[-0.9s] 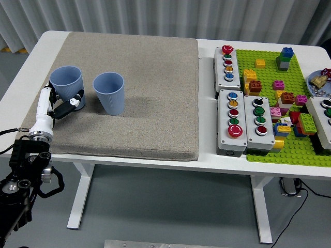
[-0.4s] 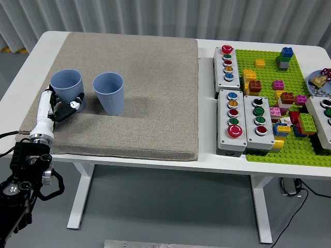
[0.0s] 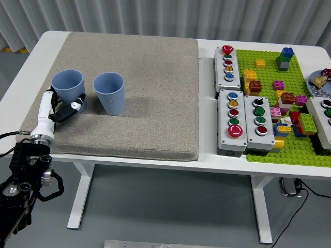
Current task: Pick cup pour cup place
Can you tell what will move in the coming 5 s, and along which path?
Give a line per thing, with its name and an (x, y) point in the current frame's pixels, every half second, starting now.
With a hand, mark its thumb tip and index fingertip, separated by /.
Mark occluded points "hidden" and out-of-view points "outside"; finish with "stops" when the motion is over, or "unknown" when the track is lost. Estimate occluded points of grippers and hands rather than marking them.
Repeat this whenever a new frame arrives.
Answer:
left robot hand: (84, 95)/(62, 83) (94, 99)/(70, 87) (92, 99)/(65, 87) (88, 104)/(59, 88) (74, 109)/(50, 84) (52, 84)/(21, 58) (25, 25)/(10, 17) outside outside outside outside

